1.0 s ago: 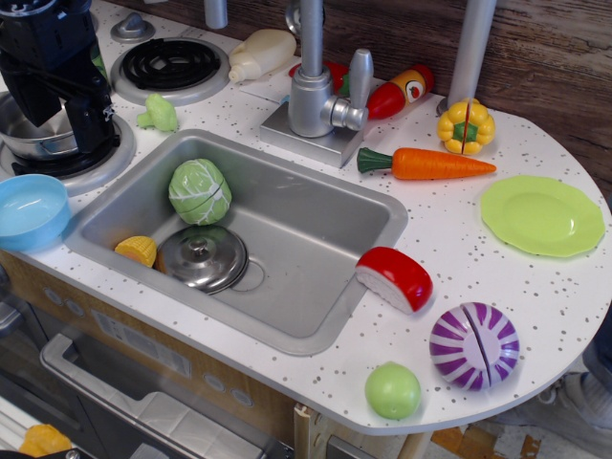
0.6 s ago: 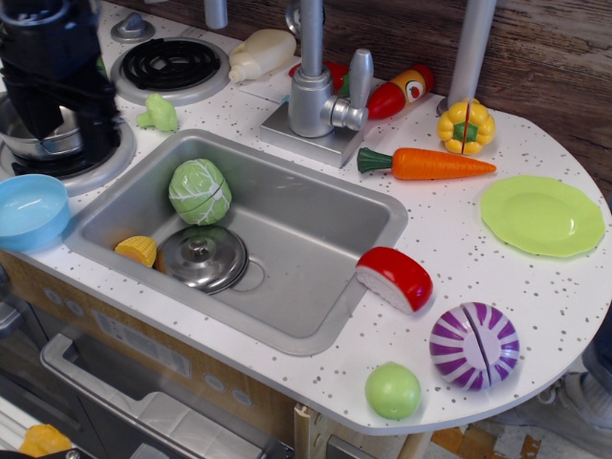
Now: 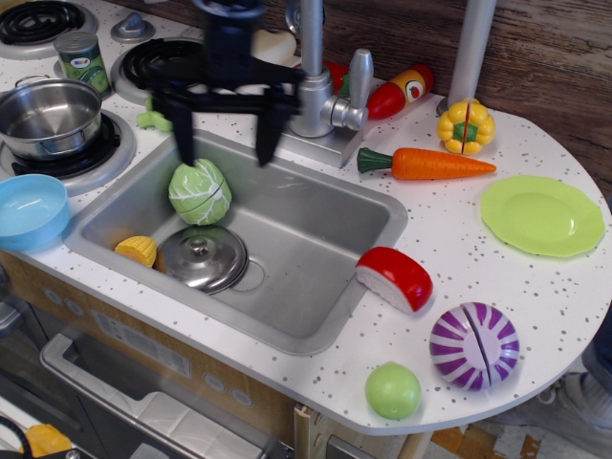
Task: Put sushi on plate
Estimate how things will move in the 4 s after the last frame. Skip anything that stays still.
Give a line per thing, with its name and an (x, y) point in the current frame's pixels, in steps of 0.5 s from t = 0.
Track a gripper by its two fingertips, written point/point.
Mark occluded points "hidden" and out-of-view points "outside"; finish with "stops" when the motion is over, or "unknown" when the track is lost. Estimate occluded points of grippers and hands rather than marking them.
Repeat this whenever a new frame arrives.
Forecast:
red and white sushi piece: (394, 279) (394, 279) (394, 279) (394, 279) (395, 281) (408, 262) (427, 229) (529, 185) (543, 196)
black robot gripper: (187, 164)/(263, 164) (305, 214)/(361, 196) (342, 251)/(395, 228) (360, 283)/(412, 257) (370, 296)/(422, 272) (388, 283)/(438, 264) (411, 251)/(458, 239) (507, 206)/(557, 197) (515, 218)/(579, 209)

